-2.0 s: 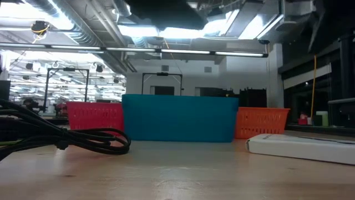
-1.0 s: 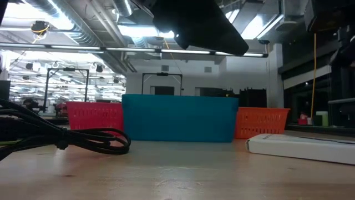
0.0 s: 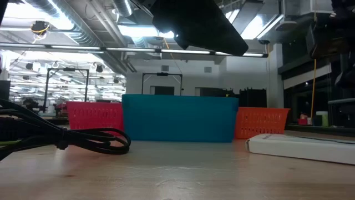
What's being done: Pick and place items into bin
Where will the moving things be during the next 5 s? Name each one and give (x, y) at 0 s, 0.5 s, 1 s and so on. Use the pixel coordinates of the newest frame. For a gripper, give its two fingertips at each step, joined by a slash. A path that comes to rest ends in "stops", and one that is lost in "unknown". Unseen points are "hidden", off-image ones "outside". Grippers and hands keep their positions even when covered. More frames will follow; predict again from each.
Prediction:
flat white cardboard box: (312, 148) (312, 142) (313, 137) (313, 135) (313, 135) (312, 137) (311, 138) (312, 135) (315, 128) (316, 114) (306, 70)
robot's left gripper: (246, 51)/(246, 51) (245, 51)/(246, 51) (243, 72)/(243, 73) (245, 101)/(238, 122) (254, 97)/(248, 120) (255, 105)/(247, 128) (255, 111)/(245, 134) (266, 111)/(257, 135) (275, 110)/(269, 123) (273, 103)/(271, 107) (265, 51)/(265, 55)
robot's right gripper: outside outside outside outside outside outside outside outside outside outside (350, 112)/(350, 112)

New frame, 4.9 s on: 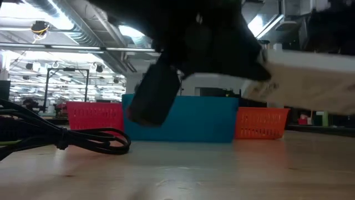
flat white cardboard box: (311, 81) (288, 27) (259, 5) (206, 9) (166, 29) (126, 50) (118, 48) (132, 31) (145, 15) (155, 2) (144, 15)
robot's left gripper: (269, 65)/(268, 69) (249, 19)/(248, 22) outside outside (142, 31)/(141, 32) (99, 35)/(98, 35) (98, 49)/(97, 50) (99, 54)/(98, 55) (127, 24)/(126, 24) outside outside
robot's right gripper: outside (331, 60)/(331, 60) (338, 55)/(338, 55) (288, 29)/(288, 29) (273, 35)/(273, 35) (257, 32)/(257, 32) (250, 36)/(250, 36) (249, 37)/(249, 37) (245, 40)/(245, 40) stops

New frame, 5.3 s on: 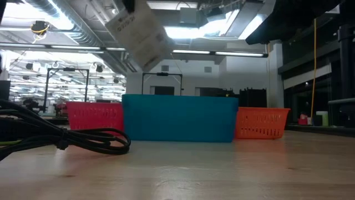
flat white cardboard box: (140, 34) (128, 36) (116, 37) (104, 38) (101, 54) (98, 69) (95, 84) (93, 91) (91, 98) (90, 105) (91, 112)
robot's left gripper: (130, 13)/(130, 12) (118, 12)/(118, 11) outside (91, 19)/(91, 19) (86, 47)/(86, 47) (91, 58)/(91, 58) (91, 68)/(91, 68) (95, 74)/(94, 75) (96, 75)/(95, 77) (99, 79)/(98, 80) (100, 76)/(99, 77)
robot's right gripper: (247, 43)/(247, 43) (248, 50)/(248, 50) stops

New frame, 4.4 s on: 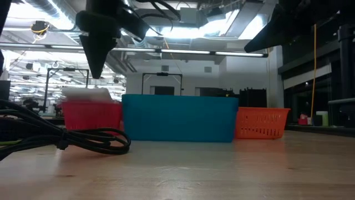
flat white cardboard box: (90, 104) (91, 110) (91, 117) stops
robot's left gripper: (96, 78)/(95, 79) (100, 78)/(99, 79) (112, 39)/(112, 39) (127, 31)/(127, 31) (131, 10)/(131, 10) (117, 2)/(117, 2) outside outside (57, 32)/(57, 31) (39, 44)/(43, 28) (29, 115)/(36, 111)
robot's right gripper: (246, 51)/(246, 51) (246, 51)/(246, 51) (245, 49)/(245, 49) (241, 35)/(241, 35) (241, 29)/(241, 29) (245, 36)/(245, 36) (244, 37)/(244, 37) (244, 38)/(244, 39) (247, 46)/(247, 46) (250, 50)/(249, 50) (251, 54)/(251, 54)

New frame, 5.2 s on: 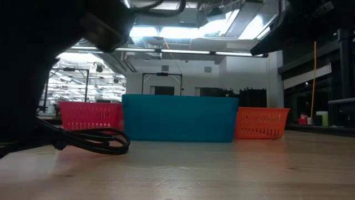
bundled black cable: (54, 137) (39, 130) (48, 77) (80, 6) (99, 8) (128, 8) (154, 10) (181, 11) (200, 12) (209, 19) (223, 33)
robot's left gripper: (10, 141)/(13, 145) outside (4, 66)/outside (80, 20)/(79, 18) (121, 12)/(120, 9) (150, 3)/(149, 1) outside (196, 7)/(196, 5) (209, 10)/(209, 8) (209, 13)/(209, 8) (193, 4)/outside
robot's right gripper: (251, 54)/(251, 54) (252, 55)/(252, 55) (252, 55)/(252, 55) (251, 53)/(251, 53) (242, 32)/(242, 32) outside outside outside/(202, 0) outside outside outside

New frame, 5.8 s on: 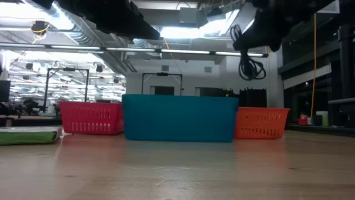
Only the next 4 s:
bundled black cable: (247, 54) (243, 66) (239, 77) (240, 96) (247, 105) (258, 119) (260, 124) stops
robot's left gripper: (159, 36)/(159, 36) (158, 37)/(158, 37) (158, 39)/(158, 39) (158, 39)/(158, 39) (158, 39)/(158, 39) (158, 39)/(158, 39) (159, 41)/(159, 41) (154, 45)/(154, 45) (160, 54)/(160, 54)
robot's right gripper: (234, 48)/(234, 48) (230, 57)/(230, 58) (223, 74)/(224, 74) (226, 93)/(227, 93) (233, 104)/(235, 104) (240, 106)/(244, 106) (231, 70)/(235, 73) (222, 65)/(225, 67) (215, 53)/(215, 53)

